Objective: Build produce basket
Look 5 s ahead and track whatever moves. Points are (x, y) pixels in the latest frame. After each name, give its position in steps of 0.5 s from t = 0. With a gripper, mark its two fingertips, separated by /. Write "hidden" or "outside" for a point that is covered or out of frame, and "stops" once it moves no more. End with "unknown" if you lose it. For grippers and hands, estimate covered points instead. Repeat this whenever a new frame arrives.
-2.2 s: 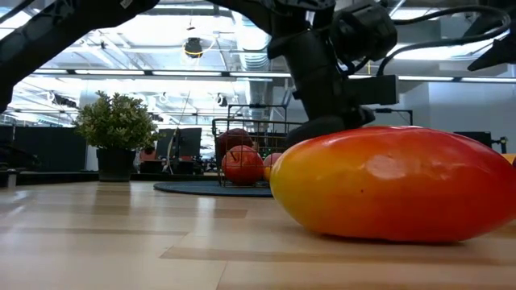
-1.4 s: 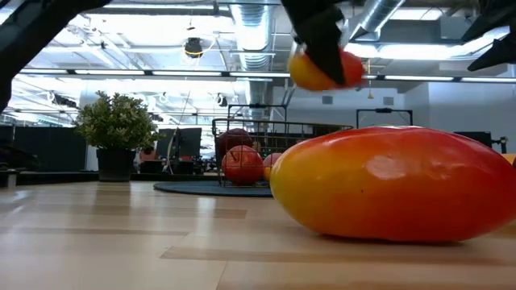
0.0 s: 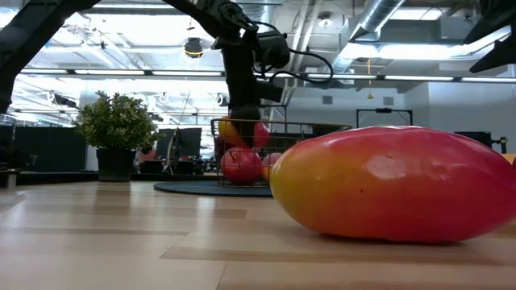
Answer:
red-yellow mango: (244, 133) (252, 141) (260, 147) stops
robot's left gripper: (250, 137)/(250, 146) (248, 128)/(246, 144) (266, 99)/(267, 113) (349, 58)/(356, 49) (401, 98)/(429, 99) (416, 114)/(452, 120) (408, 130)/(446, 138) (412, 154)/(454, 163) (403, 172)/(442, 181) (426, 155)/(468, 159) (403, 77)/(441, 72)

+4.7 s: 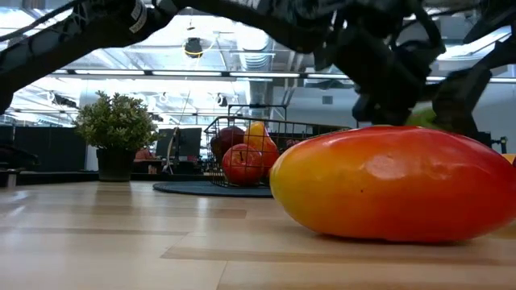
green apple: (427, 131) (373, 60) (302, 103) (293, 129) (294, 135) (297, 144) stops
yellow-orange mango: (506, 180) (506, 180) (506, 180) (506, 180) (506, 180) (506, 180) (506, 180) (506, 180) (506, 180) (506, 180) (502, 158)
robot's left gripper: (428, 130)/(472, 131) (367, 63)/(399, 65) (293, 100)/(320, 108) (284, 130)/(311, 136) (284, 128)/(316, 136) (297, 95)/(327, 103) (381, 67)/(428, 50) (452, 58)/outside (483, 93)/outside (478, 135)/outside (471, 178)/outside
robot's right gripper: (464, 42)/(472, 71) (464, 42)/(472, 71) (464, 43)/(471, 71) (464, 43)/(471, 71) (464, 43)/(471, 71) (464, 43)/(471, 71) (464, 43)/(471, 71) (463, 43)/(471, 71) (463, 42)/(472, 71) (462, 43)/(471, 72) (459, 54)/(469, 81)

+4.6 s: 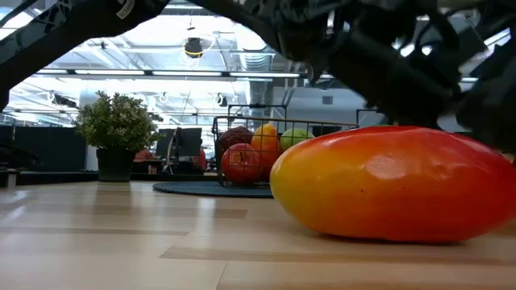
yellow-orange mango: (506, 180) (501, 153) (496, 125) (412, 76) (299, 45) (259, 56) (252, 87) (252, 108) (254, 127) (265, 136) (268, 137)
robot's left gripper: (480, 151)/outside (468, 178)/outside (472, 175)/outside (395, 67)/(425, 63) (262, 37)/(275, 47) (225, 55)/(234, 66) (235, 90)/(244, 93) (252, 111)/(262, 111) (244, 112)/(255, 115) (255, 103)/(268, 100) (289, 27)/outside
robot's right gripper: (461, 47)/(471, 75) (460, 54)/(469, 81) (460, 54)/(469, 81) (460, 55)/(469, 81) (461, 55)/(470, 82) (463, 55)/(472, 83) (466, 57)/(474, 84) stops

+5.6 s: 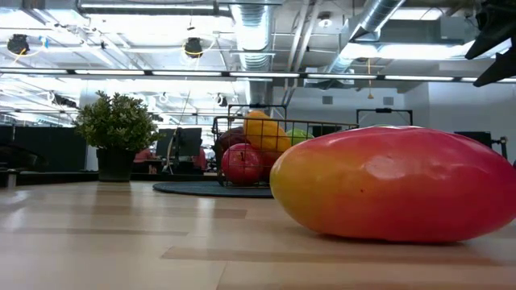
red-yellow mango: (396, 184) (404, 185) (412, 187) (413, 175) (394, 58) (356, 46) (314, 67) (281, 87) (282, 103) (281, 115) (280, 122)
robot's left gripper: outside (354, 65)/(399, 11) (393, 179)/(468, 188) (389, 210)/(445, 222) (391, 107)/(447, 77) (330, 30)/(356, 9) (296, 68)/(313, 67) (278, 94)/(290, 94) (281, 103)/(292, 102) (279, 118)/(290, 120) (276, 127)/(289, 128)

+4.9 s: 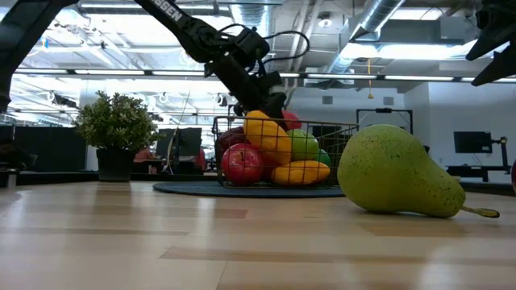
green pear: (397, 173) (397, 173) (397, 173) (397, 173) (397, 173) (390, 172) (380, 170) (387, 147) (364, 105) (324, 76) (312, 102)
robot's left gripper: (274, 130)/(286, 132) (277, 131)/(291, 133) (285, 104)/(297, 106) (343, 66)/(353, 44) (408, 57)/(442, 19) (427, 127)/(470, 112) (404, 195)/(442, 205) (406, 188)/(444, 194) (383, 93)/(407, 94) (331, 81)/(345, 86) (312, 108)/(333, 109)

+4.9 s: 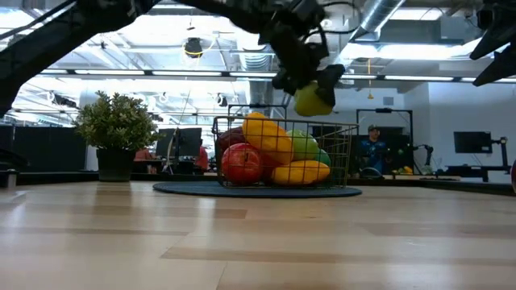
green pear: (313, 100) (310, 110) (309, 122) (307, 134) stops
robot's left gripper: (314, 102)/(334, 104) (308, 111)/(330, 112) (297, 113)/(324, 115) (300, 108)/(329, 113) (351, 82)/(380, 76) (408, 52)/(451, 24) (450, 2)/outside outside outside outside outside
robot's right gripper: (472, 57)/(475, 84) (472, 58)/(475, 84) (473, 58)/(474, 83) (473, 58)/(474, 83) (473, 58)/(474, 83) (473, 58)/(474, 83) (473, 58)/(474, 83) (475, 59)/(475, 84) (482, 67)/(481, 89) (482, 68)/(481, 89) (484, 70)/(484, 91)

